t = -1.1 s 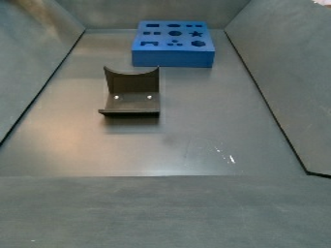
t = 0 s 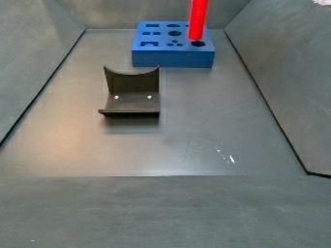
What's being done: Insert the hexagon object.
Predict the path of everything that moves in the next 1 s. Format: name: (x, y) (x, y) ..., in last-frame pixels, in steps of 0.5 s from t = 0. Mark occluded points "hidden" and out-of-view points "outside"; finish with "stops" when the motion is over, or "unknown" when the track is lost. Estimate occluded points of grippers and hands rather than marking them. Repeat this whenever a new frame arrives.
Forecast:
red hexagonal peg: (198, 17) (199, 22) (207, 22)

